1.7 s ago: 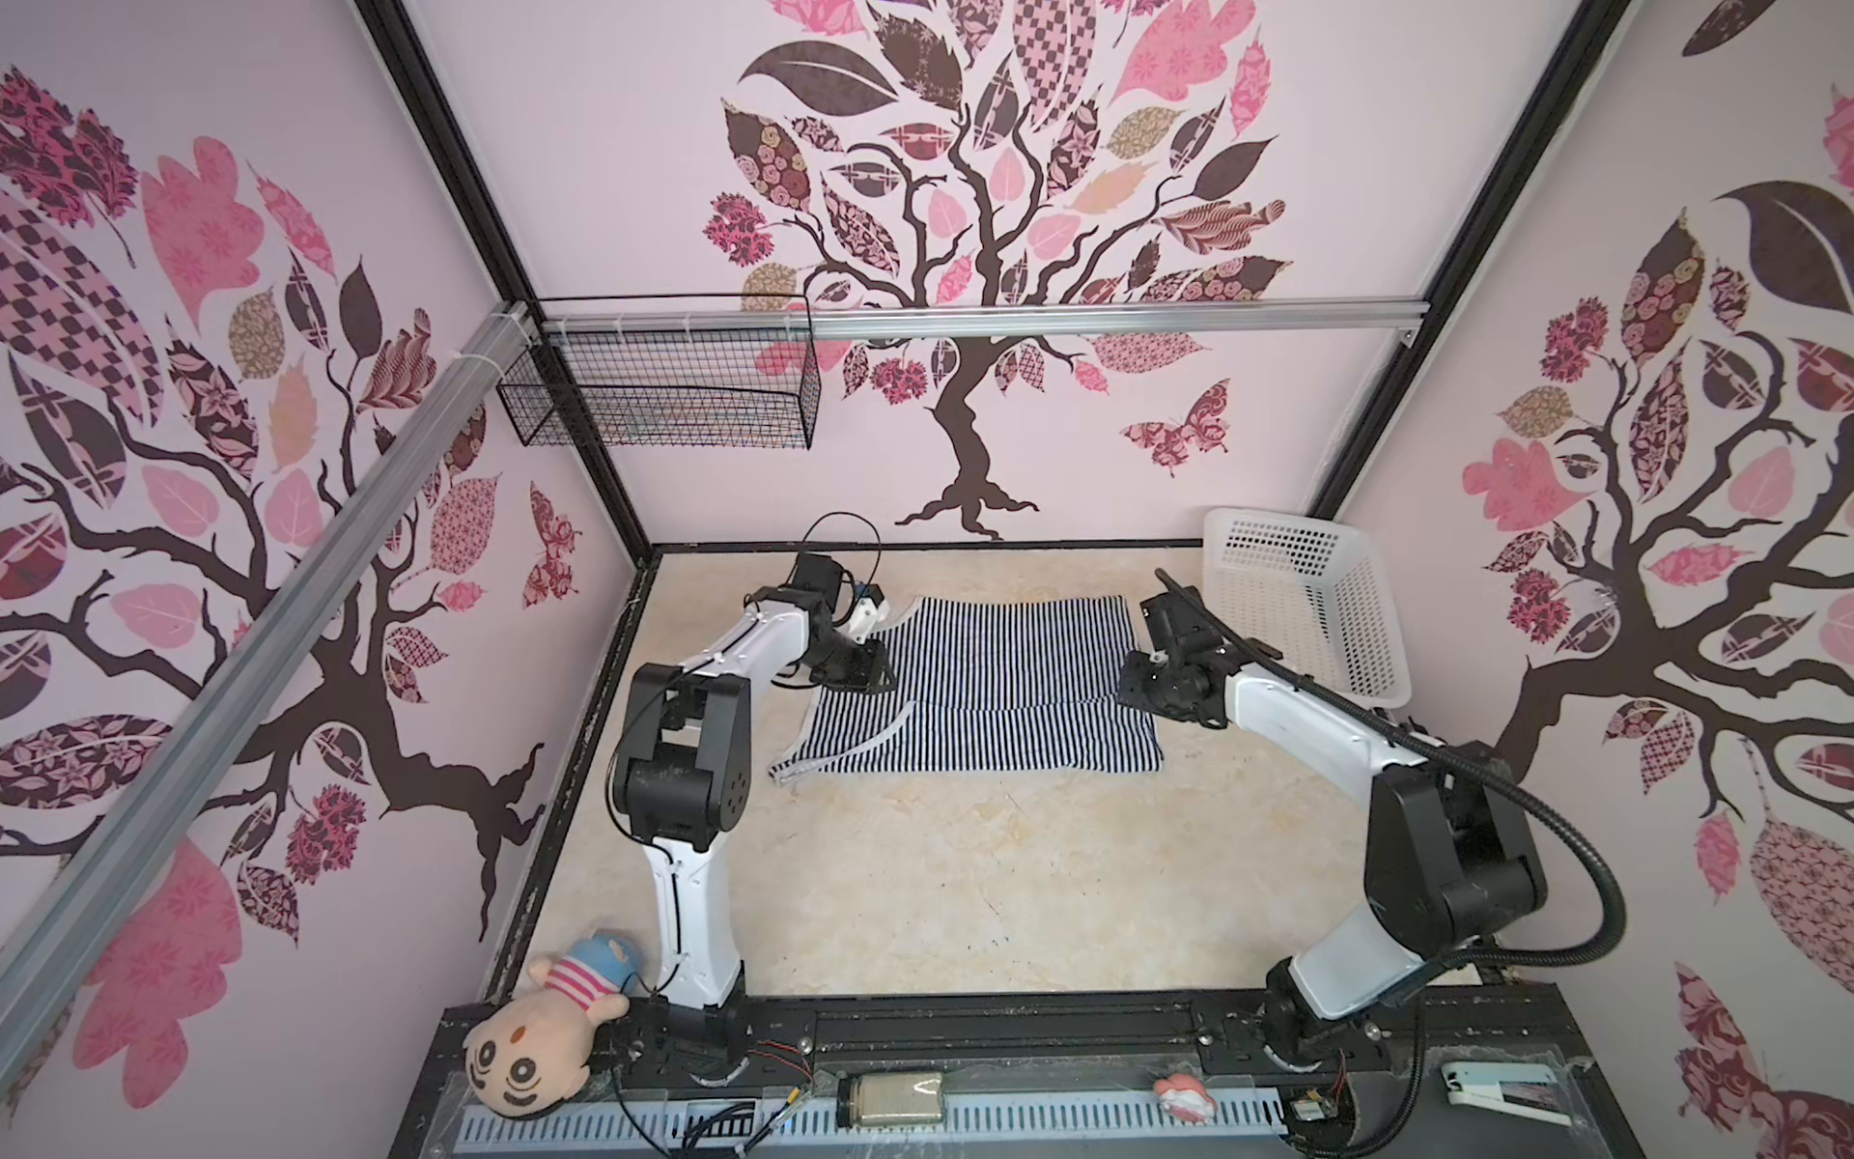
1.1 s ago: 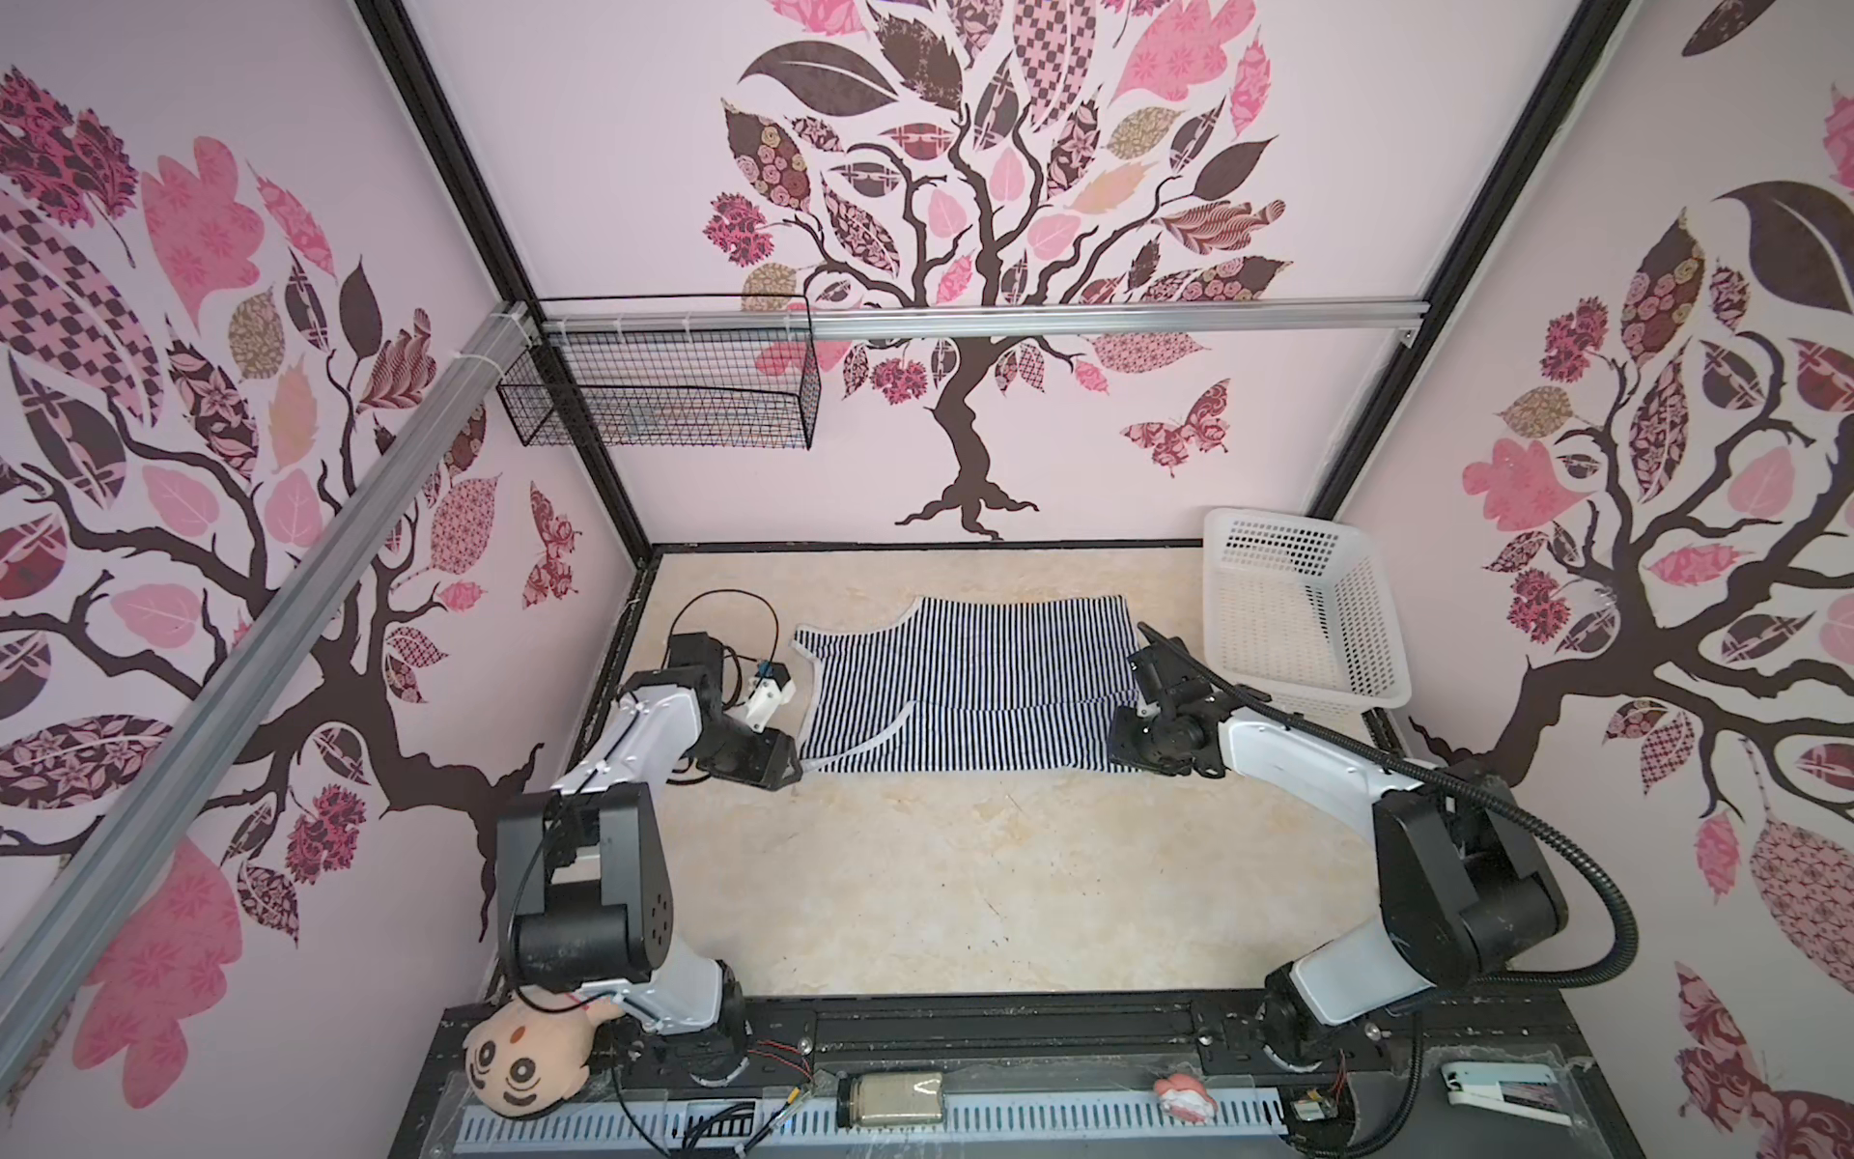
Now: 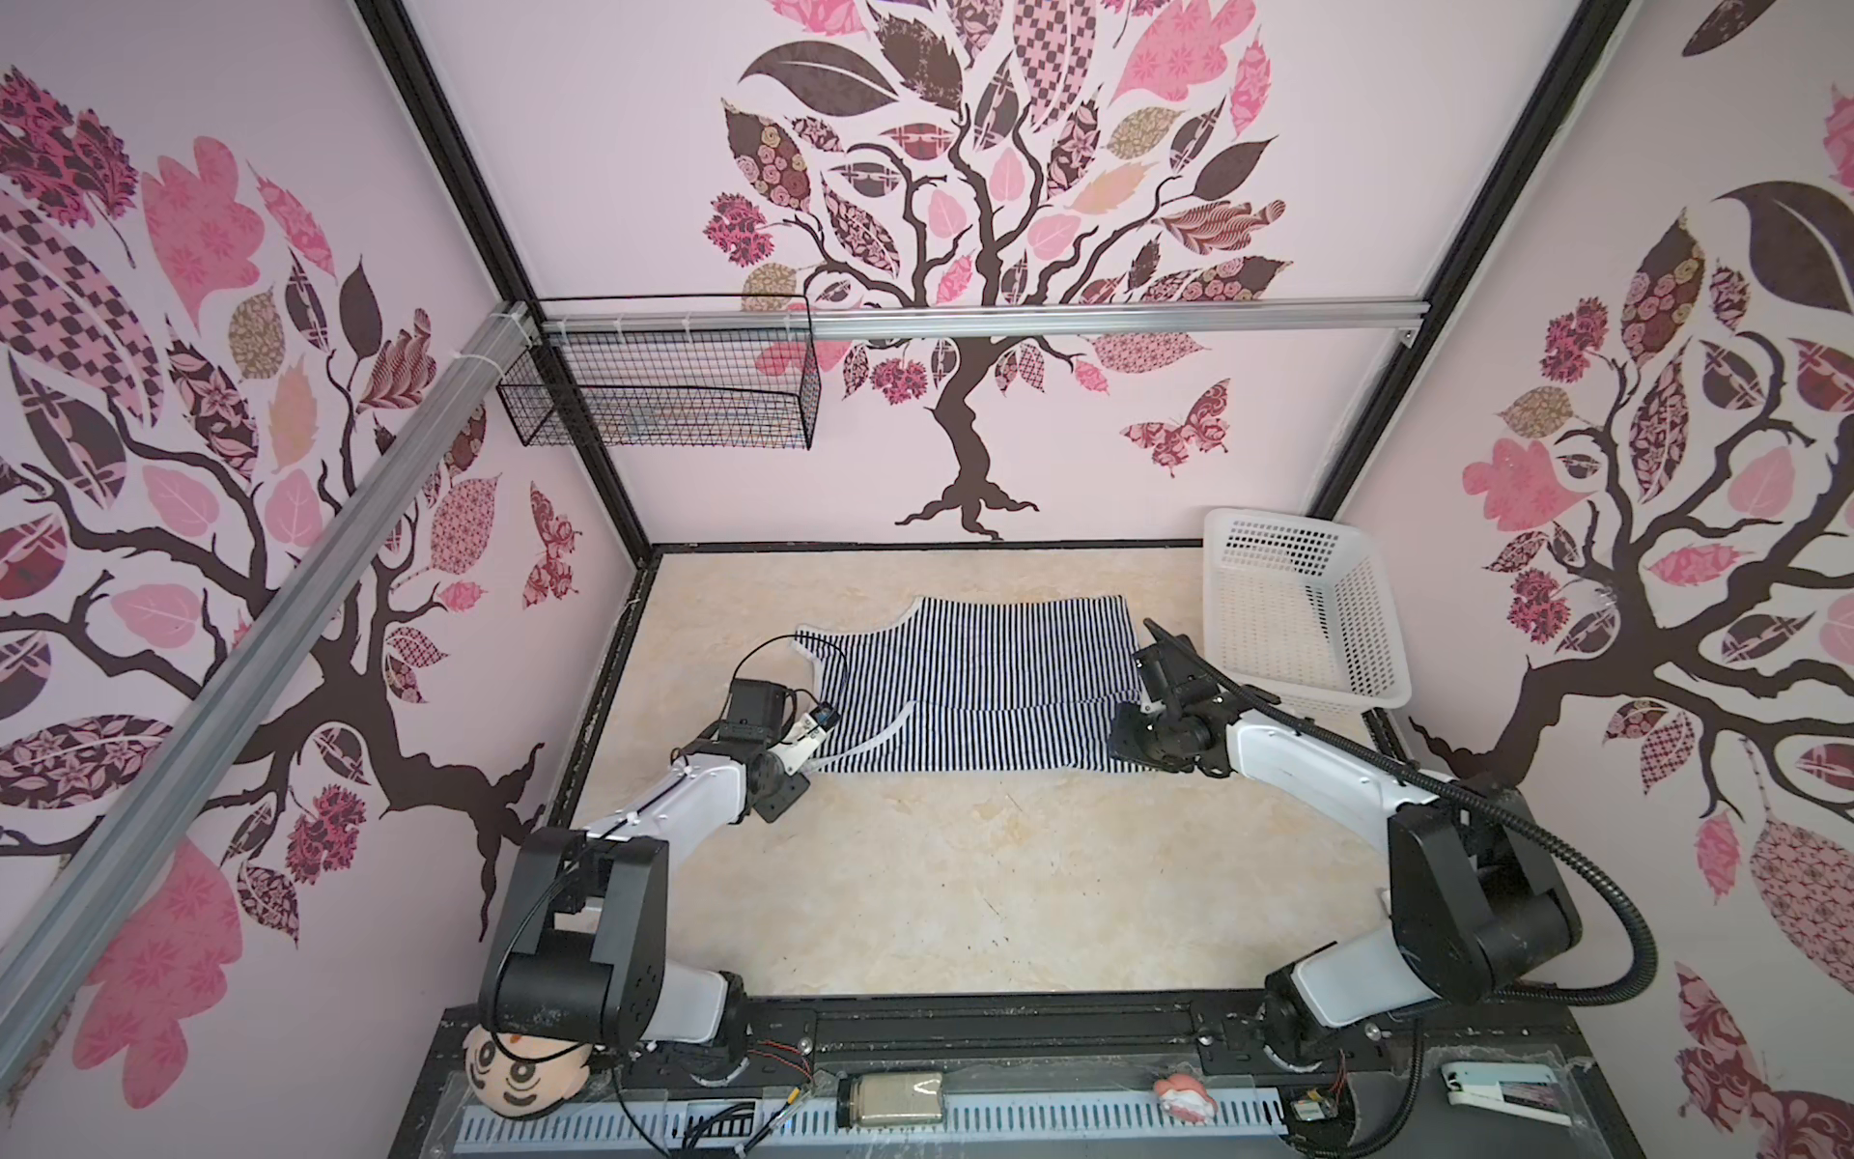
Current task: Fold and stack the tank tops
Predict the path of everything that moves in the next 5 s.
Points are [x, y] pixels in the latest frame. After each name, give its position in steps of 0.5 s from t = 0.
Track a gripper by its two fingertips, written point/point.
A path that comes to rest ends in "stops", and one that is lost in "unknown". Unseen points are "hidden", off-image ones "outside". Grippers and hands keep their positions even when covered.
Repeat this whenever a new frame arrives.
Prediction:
striped tank top: [985, 690] [985, 690] [985, 690] [985, 690] [985, 690] [984, 692] [977, 706] [970, 719] [966, 729] stops
left gripper: [800, 791]/[773, 817] [801, 782]/[776, 806] [802, 774]/[779, 794] [796, 763]/[776, 783] [800, 748]/[780, 765] [822, 762]/[804, 780] [803, 778]/[784, 795] [784, 793]/[764, 811] [762, 800]/[742, 819] [746, 775]/[726, 795] [742, 715]/[724, 733]
right gripper: [1109, 753]/[1133, 765] [1109, 753]/[1133, 765] [1109, 753]/[1133, 765] [1109, 750]/[1132, 764] [1104, 748]/[1127, 763] [1095, 754]/[1118, 768] [1096, 771]/[1120, 785] [1097, 787]/[1121, 802] [1099, 794]/[1123, 808] [1098, 764]/[1120, 778] [1090, 688]/[1111, 702]

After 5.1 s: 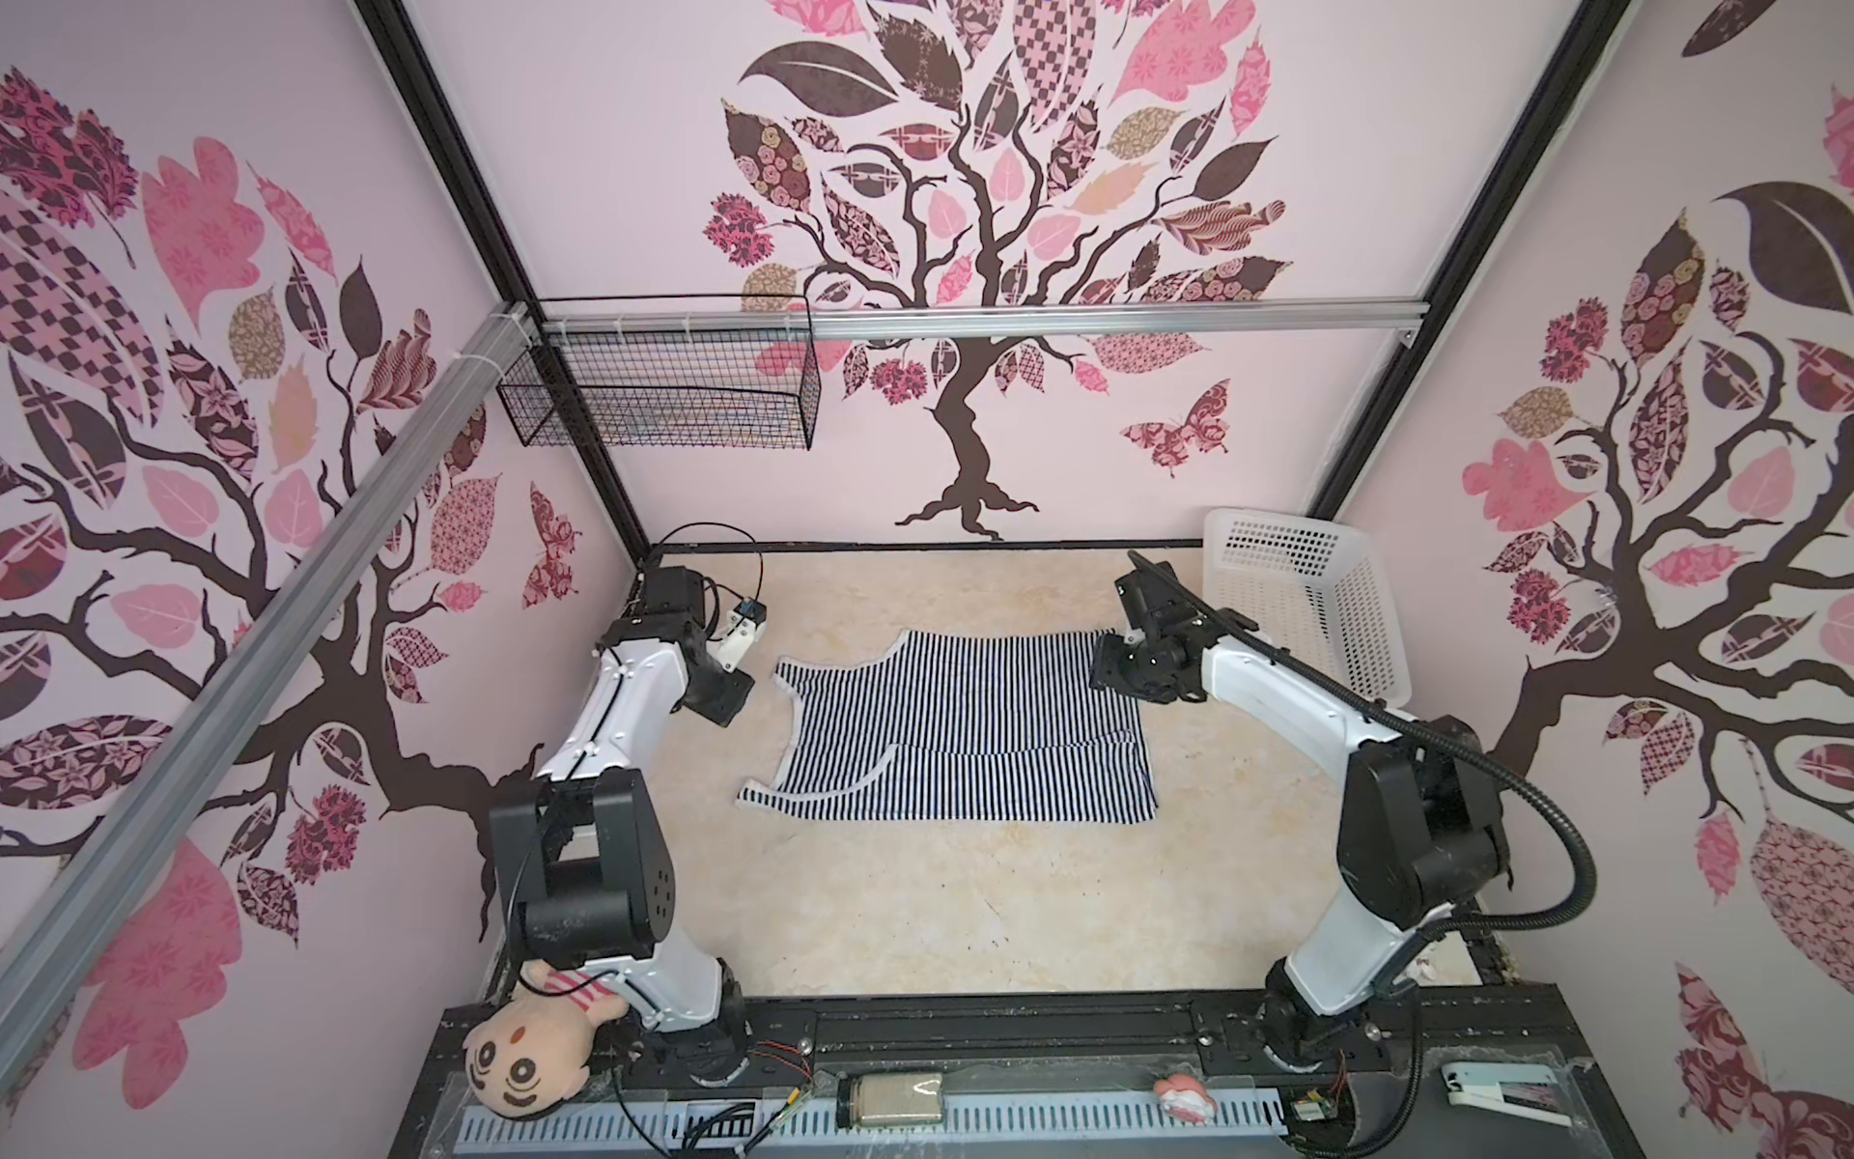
left gripper: [742, 707]/[724, 724] [866, 617]/[852, 635] [910, 617]/[898, 632] [927, 622]/[913, 634] [919, 620]/[907, 632] [921, 626]/[910, 637] [917, 631]/[905, 643] stops
right gripper: [1089, 678]/[1109, 693] [1072, 617]/[1092, 632] [1088, 617]/[1108, 632] [1090, 620]/[1110, 634] [1092, 628]/[1112, 640] [1089, 626]/[1109, 637] [1091, 629]/[1111, 643] [1093, 624]/[1113, 638] [1094, 609]/[1114, 624] stops

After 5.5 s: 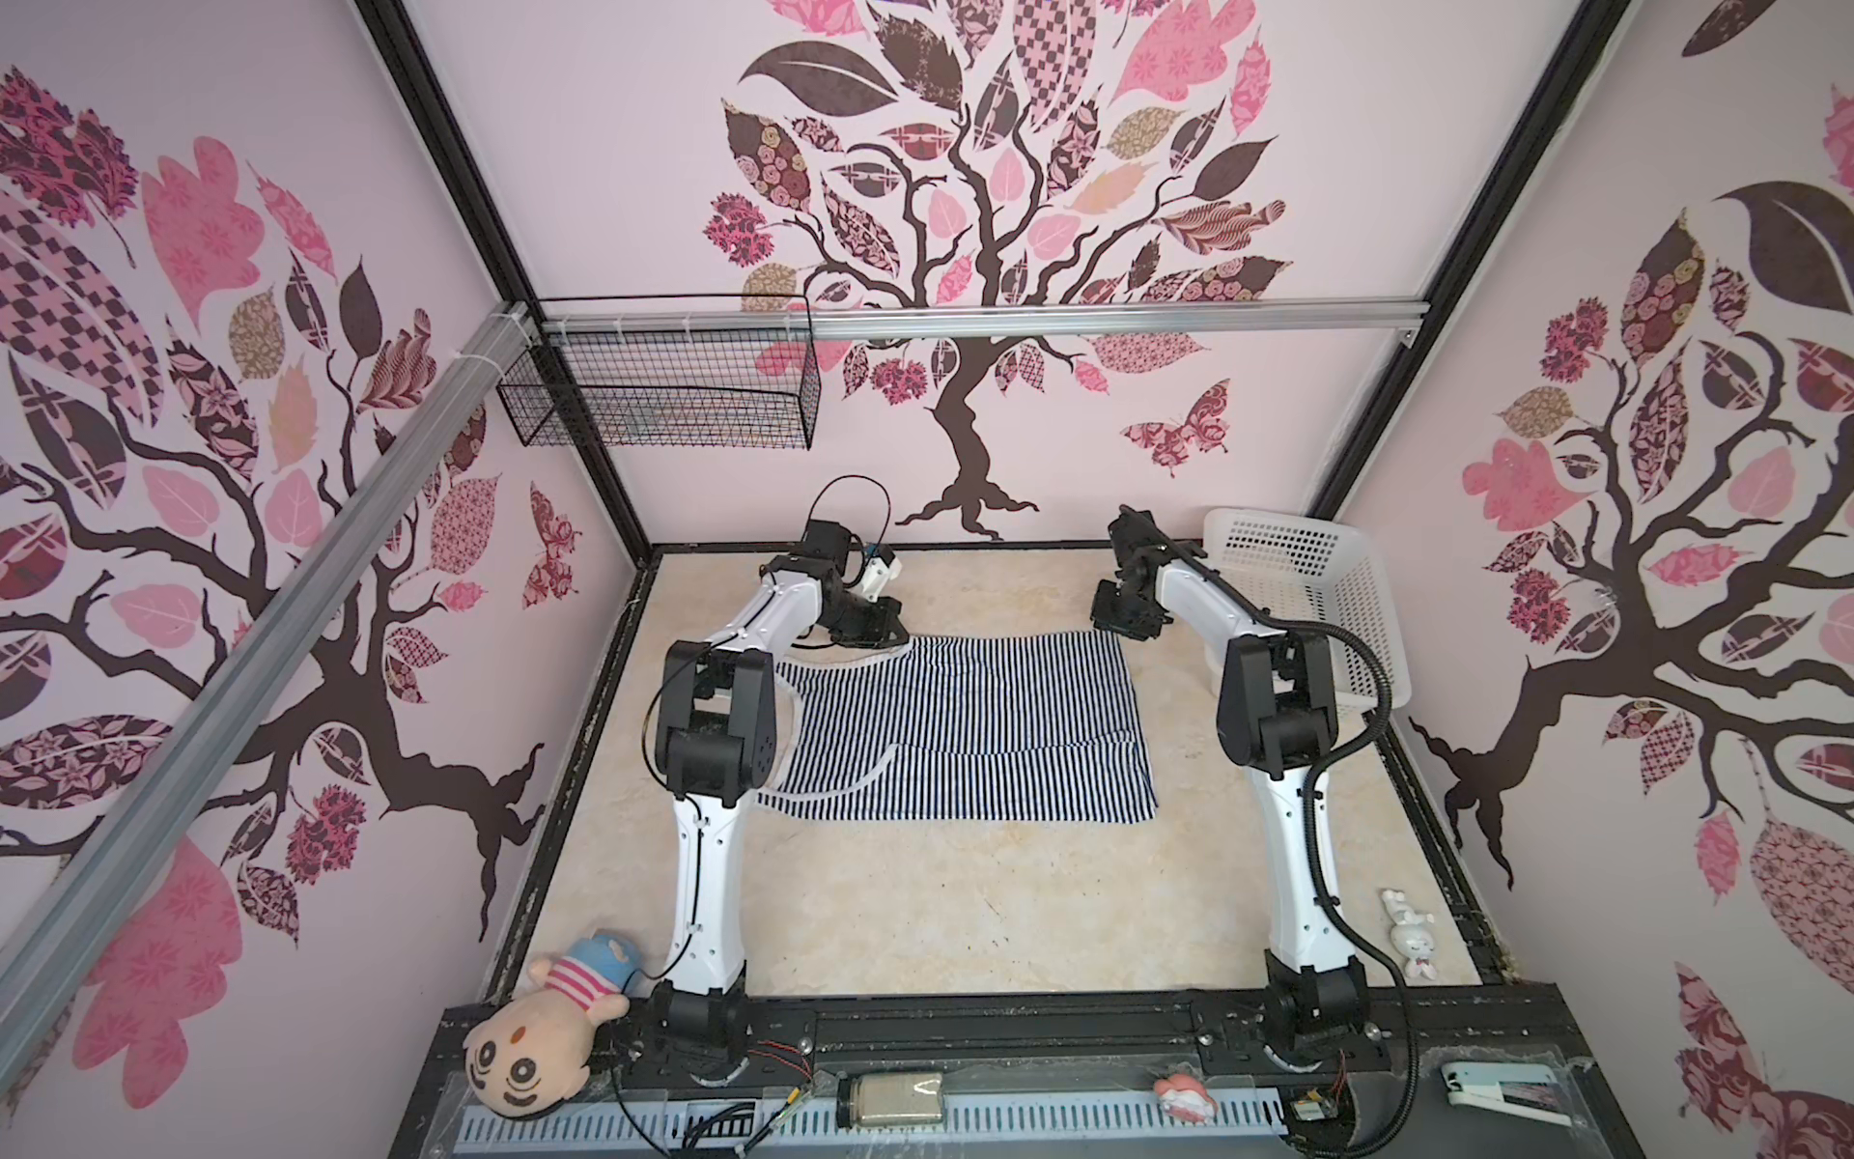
left gripper: [907, 635]/[895, 646] [907, 632]/[896, 644] [910, 624]/[898, 635] [908, 633]/[896, 645] [899, 666]/[887, 677] [889, 678]/[878, 690] [889, 693]/[877, 704] [887, 707]/[874, 719] [885, 721]/[871, 733] stops
right gripper: [1092, 620]/[1112, 635] [1087, 621]/[1107, 633] [1093, 628]/[1114, 640] [1112, 642]/[1132, 655] [1125, 676]/[1143, 687] [1130, 705]/[1148, 716] [1132, 718]/[1149, 730] [1126, 714]/[1145, 726] [1121, 709]/[1141, 723] stops

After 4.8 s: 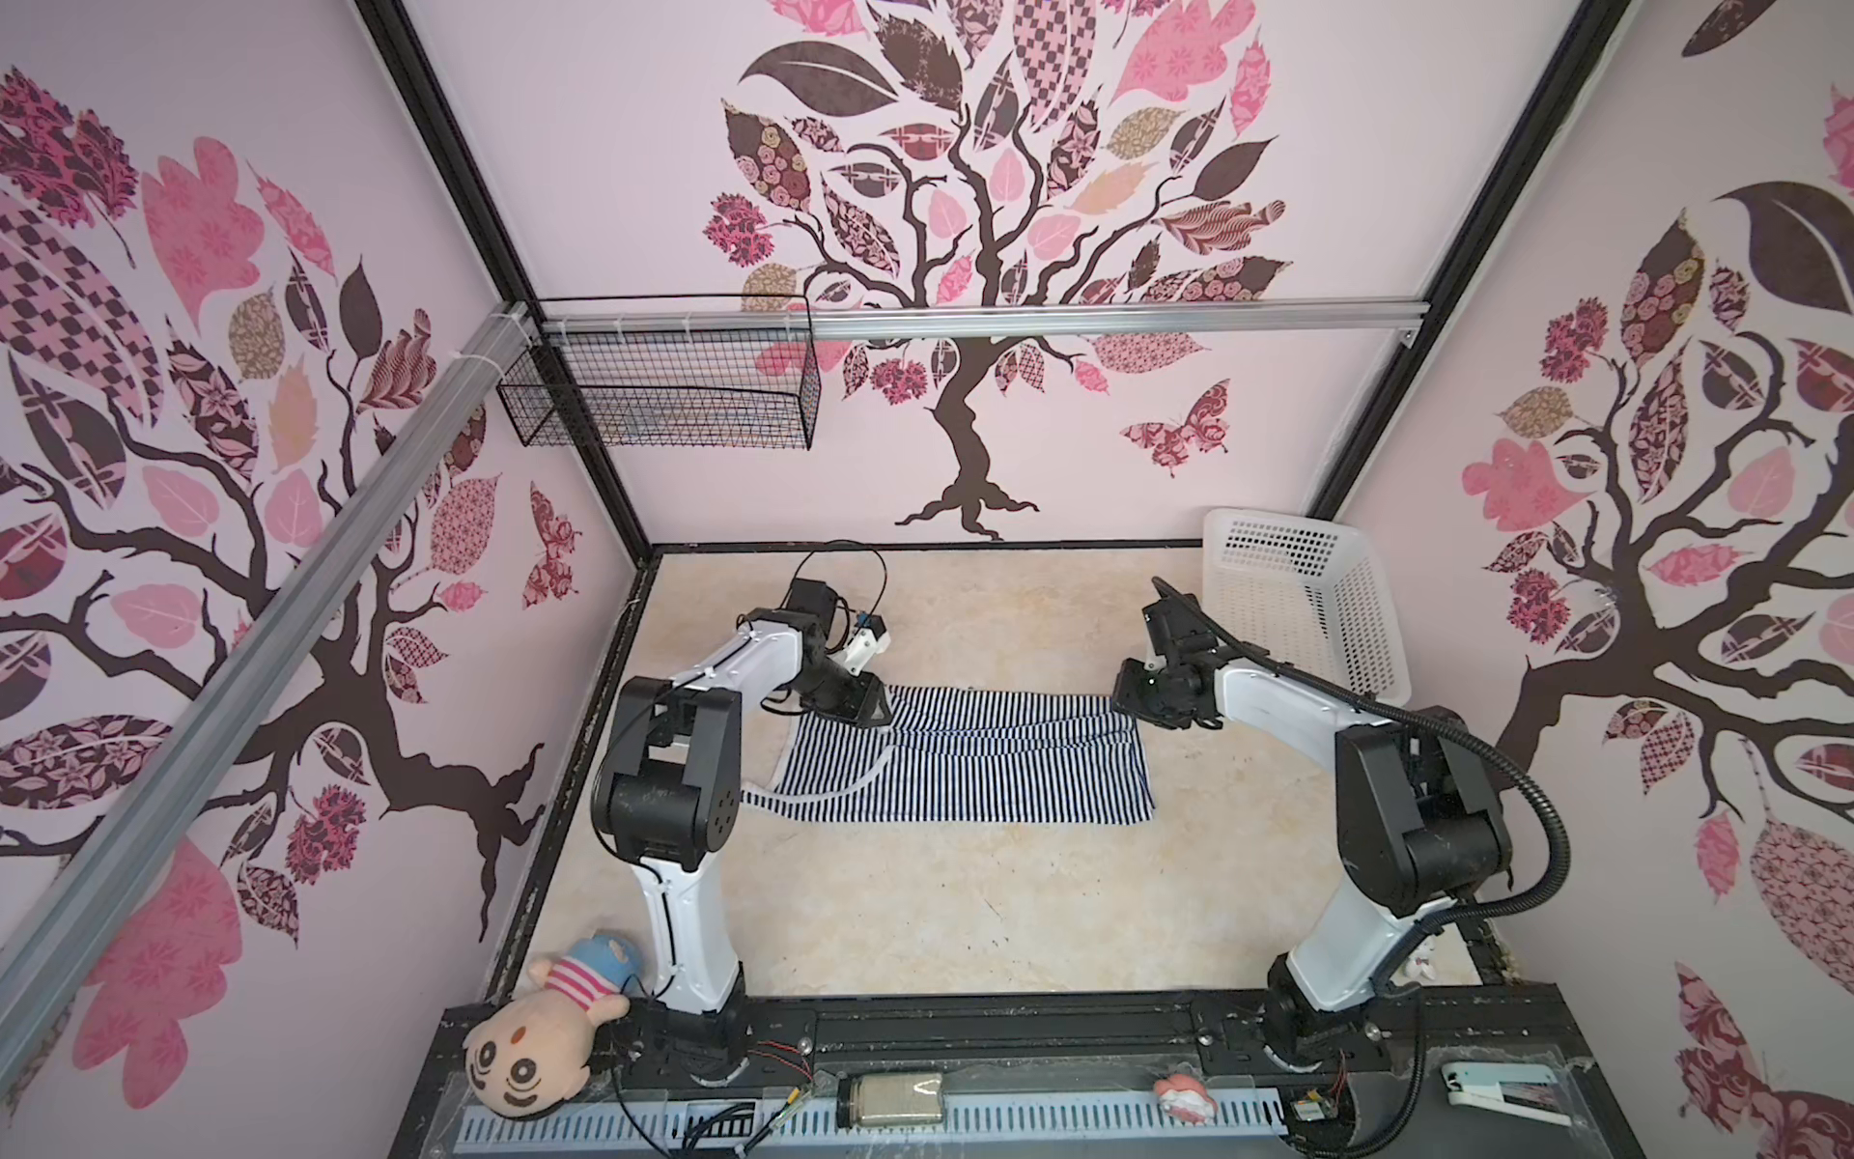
left gripper: [889, 713]/[878, 724] [892, 736]/[878, 748] [895, 748]/[881, 759] [895, 746]/[881, 757] [894, 734]/[880, 746] [891, 709]/[878, 720] [897, 704]/[885, 718] [895, 733]/[881, 745] [842, 667]/[832, 681] [812, 644]/[804, 659] [808, 643]/[800, 655]
right gripper: [1109, 704]/[1130, 719] [1109, 710]/[1130, 724] [1112, 690]/[1133, 704] [1114, 706]/[1134, 719] [1117, 712]/[1137, 724] [1120, 702]/[1140, 716] [1111, 707]/[1131, 724] [1100, 736]/[1120, 751] stops

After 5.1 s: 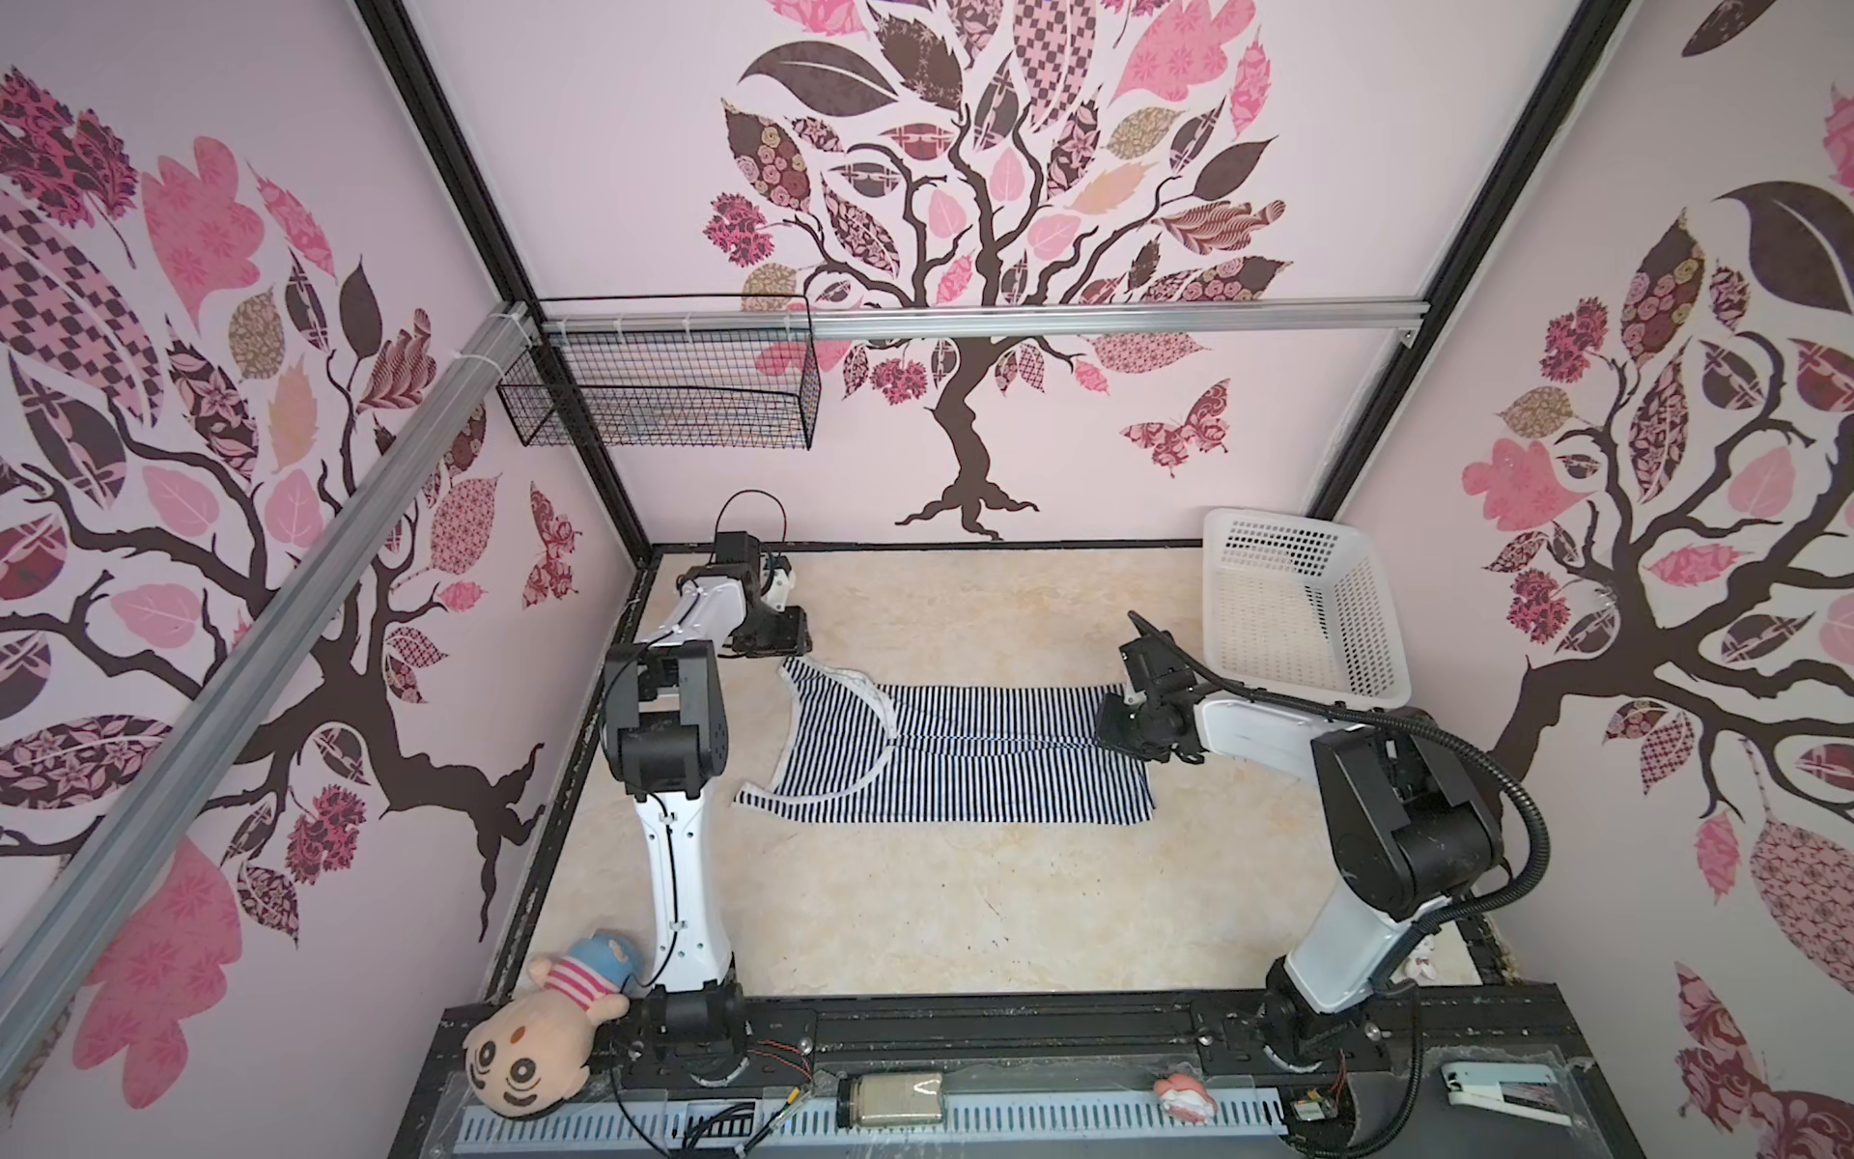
left gripper: [808, 643]/[800, 655] [805, 646]/[797, 655] [794, 646]/[785, 657] [783, 657]/[774, 667] [772, 670]/[764, 679] [763, 678]/[755, 687] [755, 681]/[746, 691] [771, 669]/[761, 684] [863, 663]/[851, 682] [903, 703]/[890, 716] [894, 729]/[877, 739]
right gripper: [1095, 739]/[1115, 753] [1095, 739]/[1115, 753] [1095, 739]/[1115, 753] [1095, 740]/[1115, 753] [1095, 742]/[1116, 753] [1097, 742]/[1117, 753] [1097, 741]/[1118, 753] [1092, 732]/[1112, 747] [1067, 722]/[1088, 736] [1027, 736]/[1047, 748] [1032, 737]/[1053, 749]

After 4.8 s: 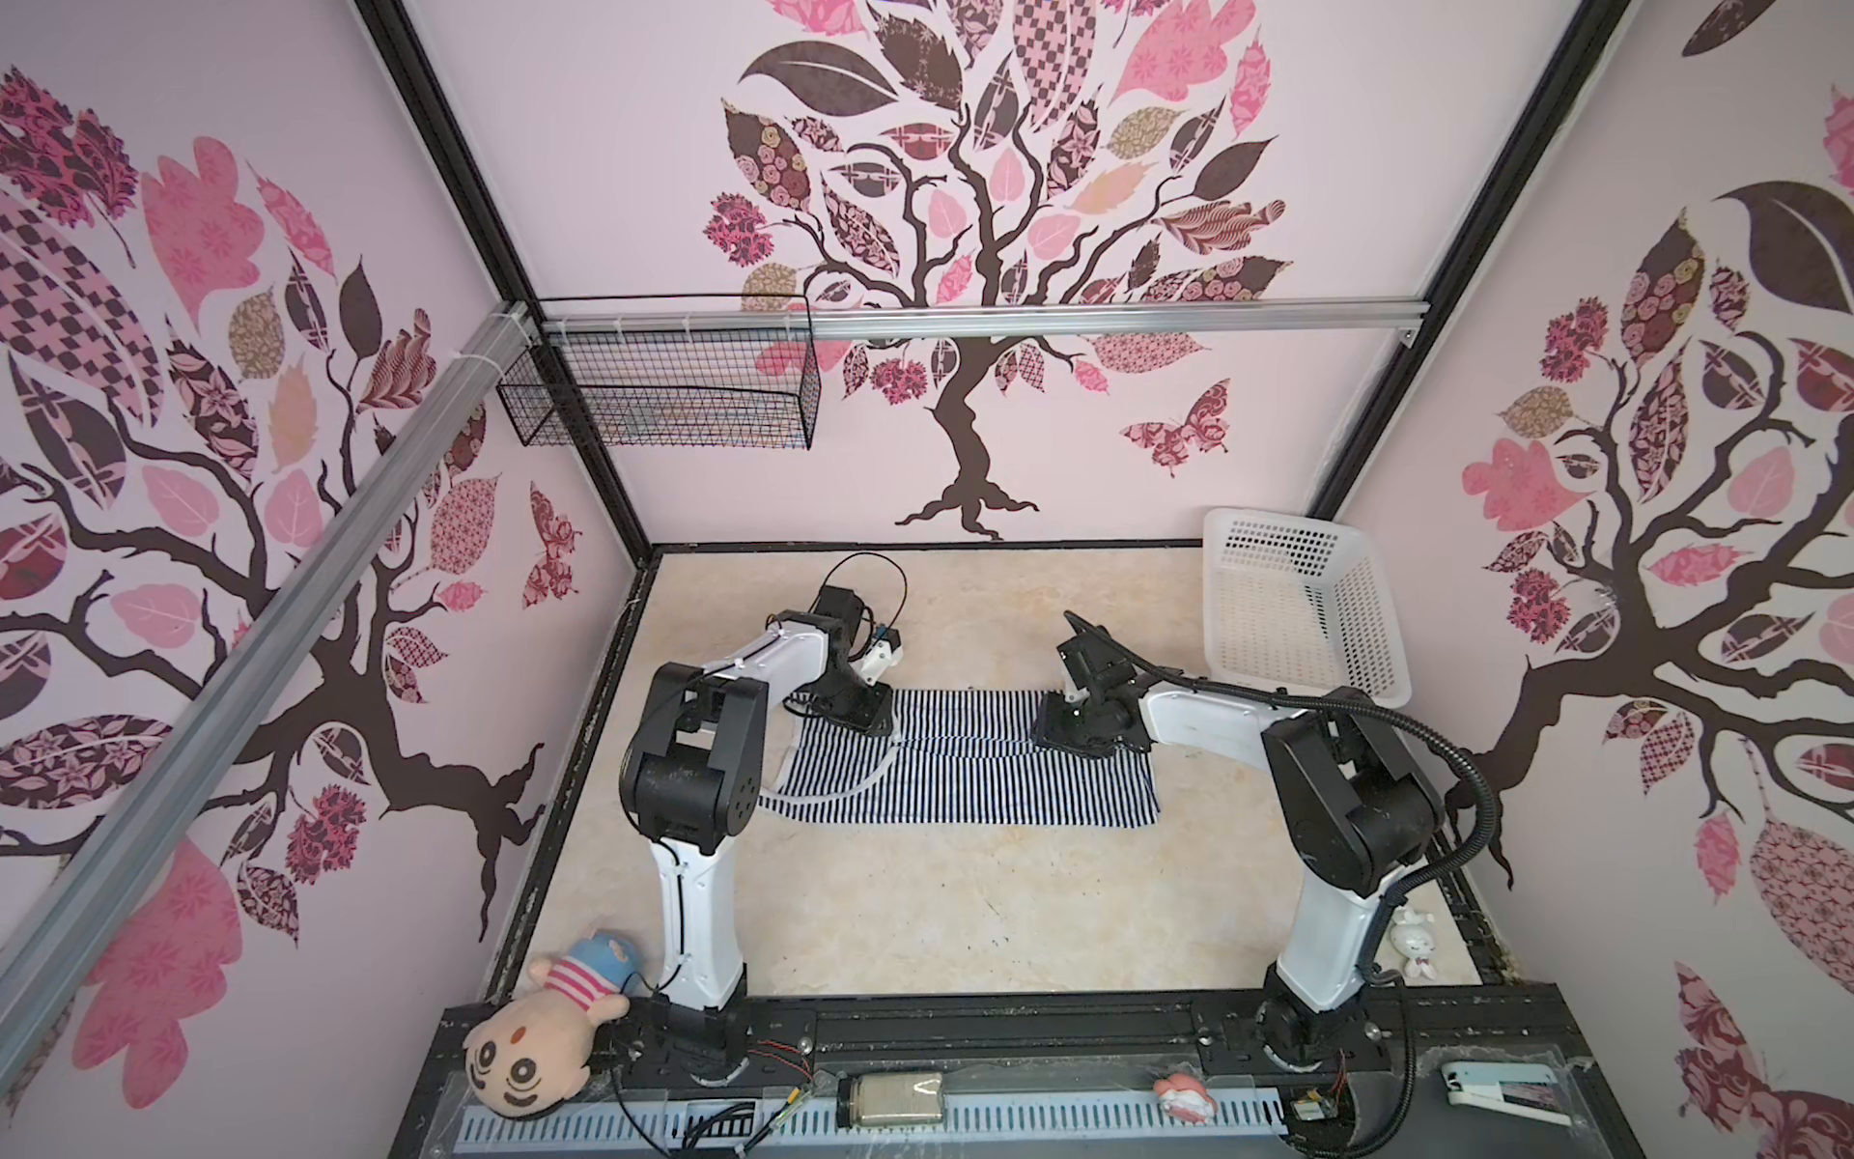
left gripper: [892, 727]/[875, 736] [898, 733]/[881, 745] [904, 724]/[889, 736] [904, 724]/[889, 736] [904, 725]/[890, 736] [906, 730]/[892, 739] [907, 718]/[892, 729] [902, 743]/[887, 755] [891, 730]/[876, 739] [854, 702]/[842, 713] [842, 698]/[830, 710]
right gripper: [1031, 736]/[1052, 748] [1034, 739]/[1054, 750] [1034, 736]/[1054, 748] [1040, 739]/[1060, 750] [1040, 739]/[1061, 751] [1043, 741]/[1063, 753] [1045, 739]/[1066, 751] [1048, 731]/[1069, 745] [1071, 720]/[1091, 735] stops

